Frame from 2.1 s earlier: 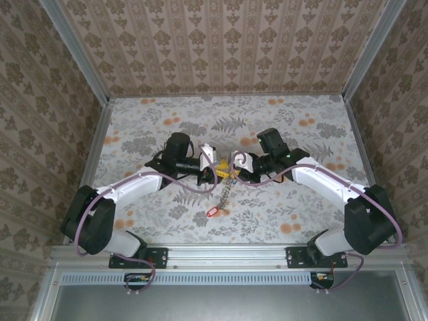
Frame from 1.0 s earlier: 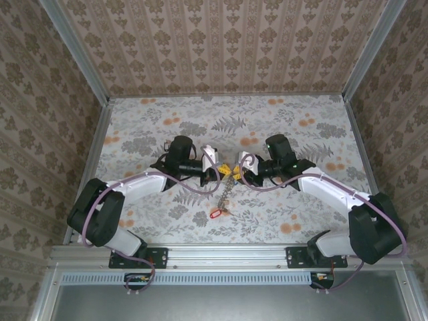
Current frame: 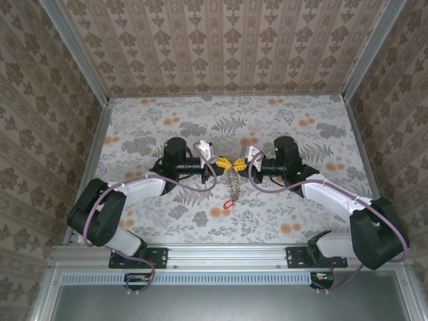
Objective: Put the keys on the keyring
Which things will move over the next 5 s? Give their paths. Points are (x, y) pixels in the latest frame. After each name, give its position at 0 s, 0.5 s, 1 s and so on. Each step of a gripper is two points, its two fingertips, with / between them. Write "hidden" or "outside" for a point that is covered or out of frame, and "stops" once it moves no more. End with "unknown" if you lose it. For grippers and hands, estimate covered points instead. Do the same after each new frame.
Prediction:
key with red label tag: (229, 204) (229, 205) (227, 207) (223, 208) (225, 206) (226, 204) (229, 205) (232, 208) (233, 211) stops

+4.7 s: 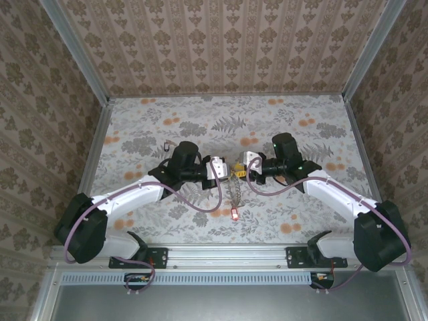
large metal keyring disc: (234, 187) (233, 186) (232, 185) (230, 182) (229, 179) (230, 181) stops
key with red label tag: (235, 213) (235, 212) (235, 211) (232, 205) (230, 200) (231, 202) (231, 202) stops
robot's left gripper: (231, 173)/(231, 173) (230, 171)/(230, 171) (227, 170)/(227, 170) (223, 163)/(223, 163) (225, 163)/(225, 163) (225, 164)/(225, 164) stops
robot's right gripper: (235, 173)/(235, 169) (235, 172)/(236, 171) (243, 171)/(244, 165) (265, 140)/(271, 139) (285, 164)/(292, 165) (284, 163)/(289, 165) (282, 160)/(286, 162) stops

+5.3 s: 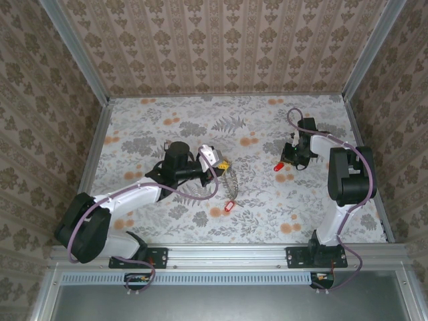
red-headed key: (280, 166) (280, 166) (280, 163) (269, 164) (248, 169) (241, 171) stops
robot's right gripper: (283, 161)/(285, 162) (283, 161)/(284, 162) (284, 161)/(284, 161) (266, 153)/(266, 153) (246, 165)/(247, 165) (237, 166)/(237, 166) (233, 166)/(233, 166) (232, 165)/(232, 164) (233, 162)/(233, 162) stops

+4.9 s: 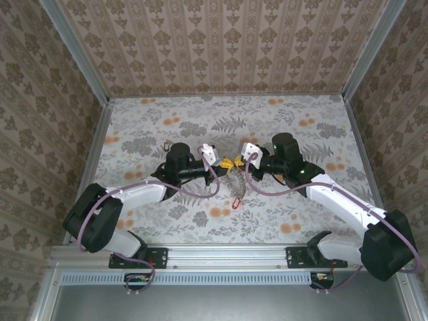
large metal keyring disc: (235, 183) (233, 186) (230, 185) (231, 185) (231, 185) (231, 185) (231, 185) (231, 185) (230, 184) (227, 185) (223, 164)
key with red label tag: (237, 203) (233, 208) (223, 210) (223, 210) (223, 210) (223, 210) (223, 210) (224, 210) (224, 210) (223, 211) (211, 183)
red-headed key: (238, 169) (235, 171) hidden (221, 167) (221, 167) (221, 167) (220, 168) (220, 168) (220, 167) (221, 167) hidden
key with red label tag: hidden hidden hidden (271, 160) (268, 165) (257, 167) stops
blue-headed key: hidden hidden (239, 183) (239, 183) (239, 183) (239, 183) (239, 183) (239, 183) (240, 183) hidden (234, 162)
robot's left gripper: (233, 165)/(233, 165) (233, 168)/(233, 168) (234, 166)/(234, 166) (230, 165)/(231, 167) (221, 166)/(224, 169) (219, 178)/(222, 180) (220, 183)/(222, 184) (221, 185)/(222, 185) (221, 183)/(221, 183) (216, 179)/(218, 180) (197, 156)/(206, 157)
robot's right gripper: (236, 161)/(236, 160) (236, 164)/(236, 163) (240, 164)/(240, 163) (263, 151)/(264, 151) (273, 167)/(280, 168) (250, 164)/(256, 165) (257, 165)/(264, 165) (237, 167)/(245, 166) (237, 176)/(242, 175) (238, 175)/(239, 175) (239, 158)/(239, 158)

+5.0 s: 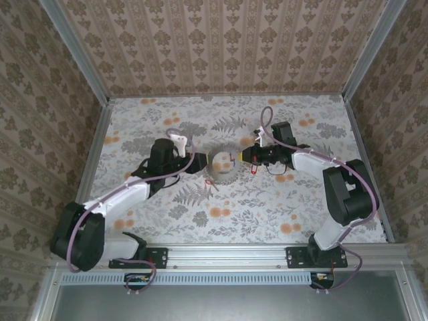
large metal keyring disc: (223, 164) (221, 147) (220, 147) (219, 141) stops
key with red label tag: (211, 183) (214, 167) (207, 164) (202, 159) (199, 157) (197, 159) (197, 159) (195, 158) stops
blue-headed key: (234, 162) (233, 146) (231, 146) (239, 148) (241, 157) (237, 162) (235, 165) (234, 164) (234, 164) (234, 164) hidden
robot's left gripper: (197, 156)/(206, 157) (195, 157)/(204, 154) (204, 146)/(208, 143) (205, 136)/(206, 136) (203, 128)/(204, 128) stops
robot's right gripper: (239, 158)/(239, 158) (239, 146)/(239, 146) (237, 145)/(237, 145) (241, 140)/(243, 141) (253, 160)/(258, 154) (236, 173)/(238, 167) (230, 169)/(233, 163) (229, 165)/(232, 160) (230, 166)/(234, 159) (231, 166)/(234, 161) (230, 163)/(233, 157)

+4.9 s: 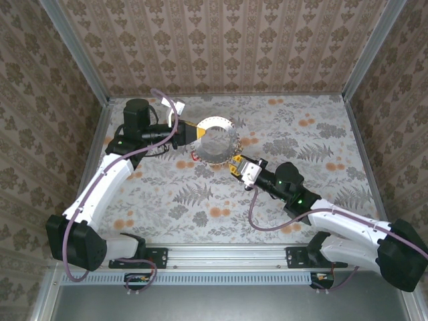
large metal keyring disc: (216, 140) (216, 138) (217, 139) (217, 139) (217, 142) (217, 146) (217, 149) (228, 165) (217, 188) (210, 196) (213, 191)
key with red label tag: (195, 156) (195, 154) (195, 155) (195, 156) (197, 159) (203, 166) (200, 165) (225, 184) (220, 209) (209, 215) (207, 211)
robot's left gripper: (204, 130)/(204, 131) (204, 129)/(204, 129) (204, 129)/(204, 130) (204, 130)/(204, 130) (204, 134)/(204, 134) (204, 142)/(204, 142) (204, 146)/(206, 145) (195, 154)/(201, 153) (180, 155)/(188, 155) (179, 153)/(187, 157) (198, 161)/(203, 167)
robot's right gripper: (230, 163)/(233, 158) (231, 159)/(234, 154) (231, 157)/(233, 154) (233, 155)/(233, 155) (236, 157)/(236, 157) (237, 153)/(237, 153) (236, 157)/(237, 157) (236, 155)/(236, 154) (222, 175)/(222, 174) (216, 183)/(216, 182) (221, 176)/(221, 175)

